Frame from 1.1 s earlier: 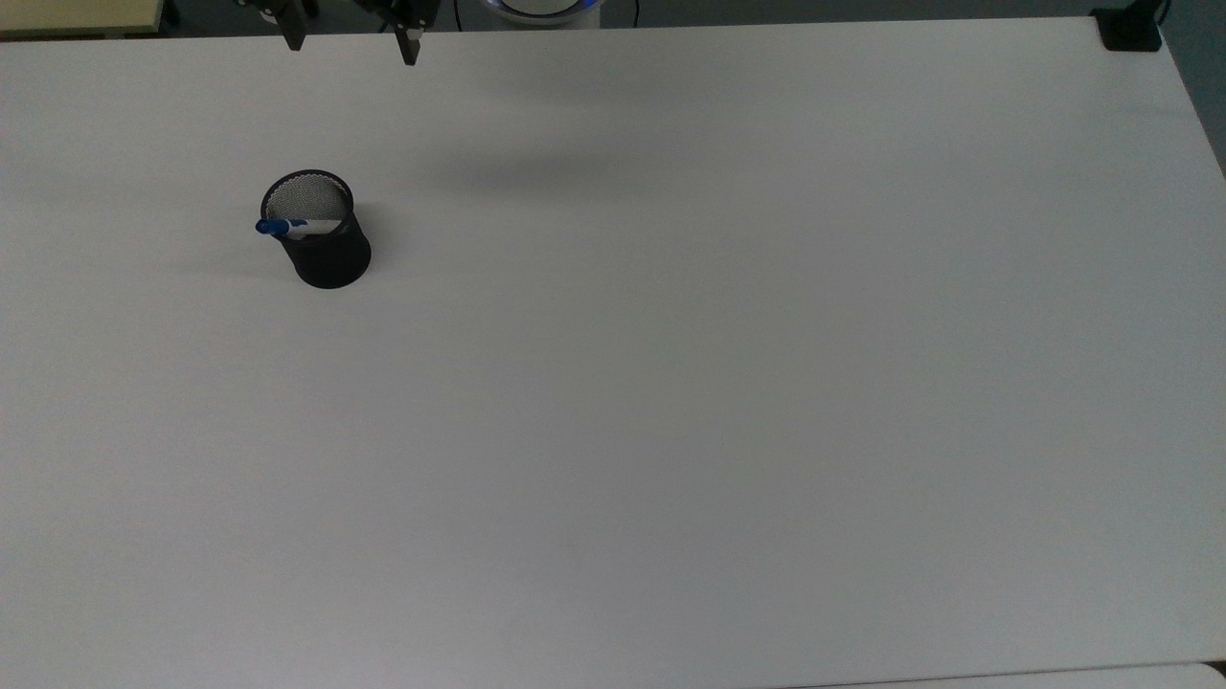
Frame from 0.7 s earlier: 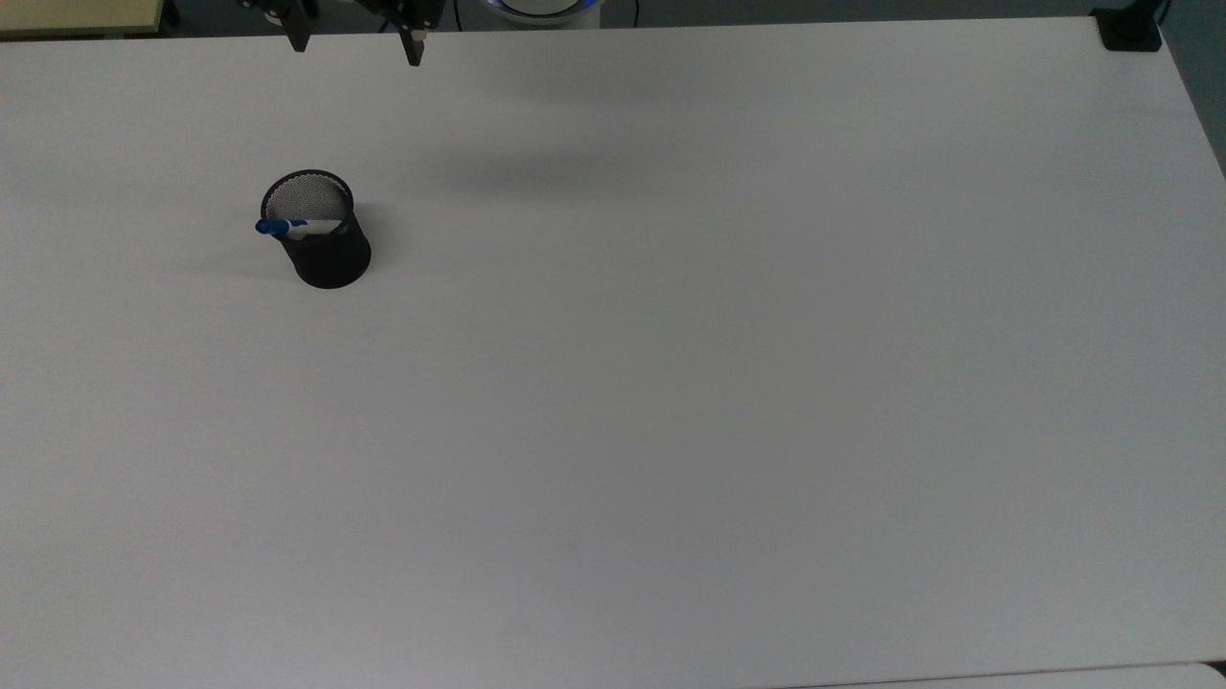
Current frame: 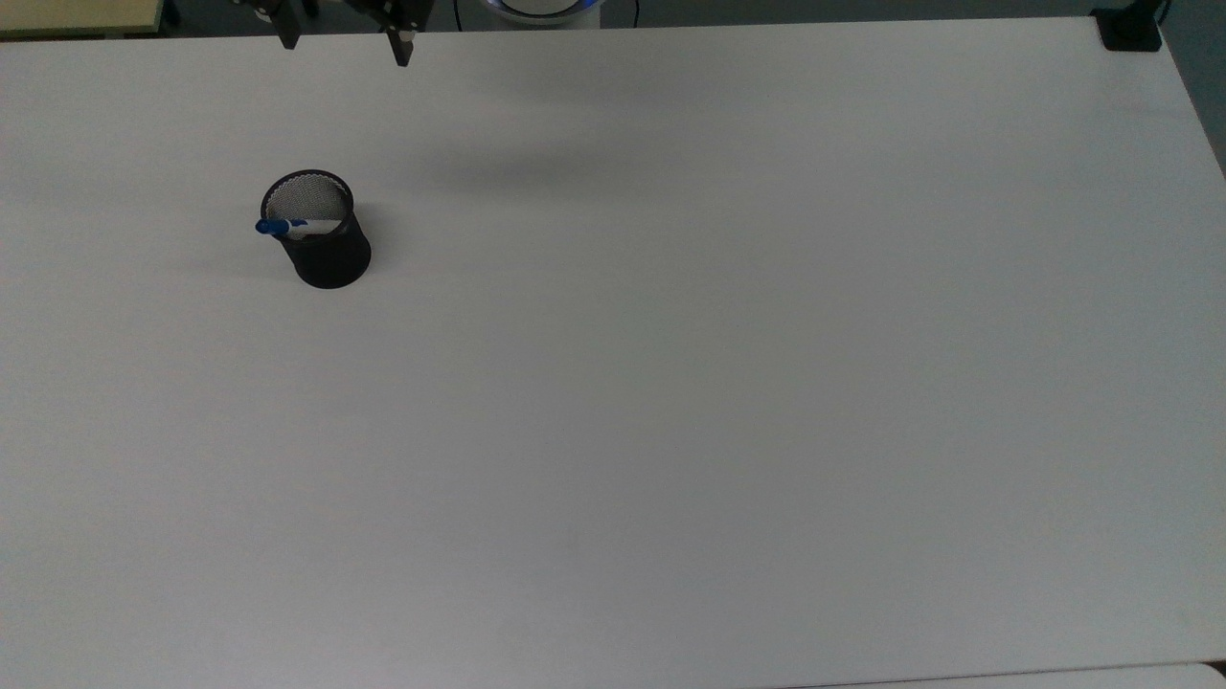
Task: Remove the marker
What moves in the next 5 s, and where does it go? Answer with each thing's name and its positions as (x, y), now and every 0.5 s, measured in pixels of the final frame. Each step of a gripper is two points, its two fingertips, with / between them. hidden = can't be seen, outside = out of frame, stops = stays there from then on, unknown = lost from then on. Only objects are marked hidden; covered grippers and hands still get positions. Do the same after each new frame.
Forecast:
blue and white marker: (308, 228) (308, 228) (308, 228) (308, 228) (309, 228) (309, 227) (293, 218) (255, 185) (400, 222) (540, 257) (583, 265)
gripper: (294, 43)/(398, 59) (201, 107)/(292, 135) (218, 169)/(302, 192) (234, 196)/(300, 214) (244, 225)/(302, 240) (263, 235)/(285, 240) (258, 231)/(276, 235) (208, 184)/(227, 188) (362, 226)/(382, 227) (527, 300)/(545, 301) (581, 295)/(603, 296)

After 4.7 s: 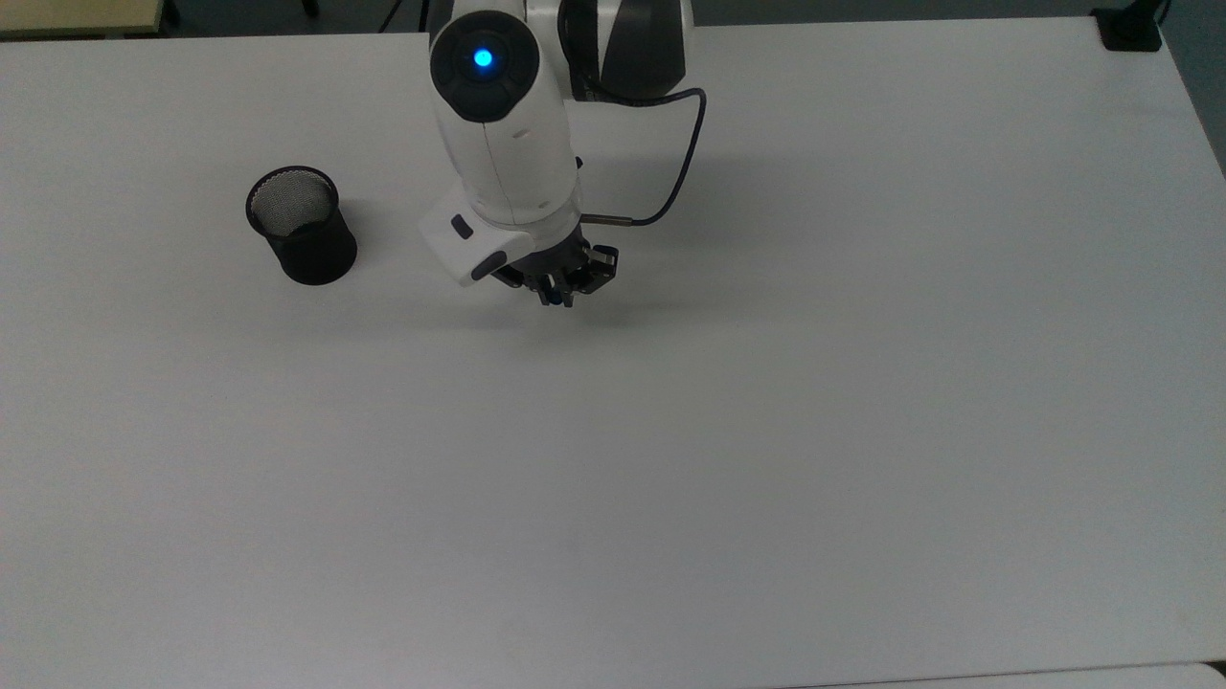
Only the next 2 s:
blue and white marker: (571, 262) (589, 267) (601, 270) stops
gripper: (547, 298)/(565, 300) (580, 299)/(614, 300) (562, 310)/(631, 311) (476, 203)/(574, 211) (342, 65)/(444, 81)

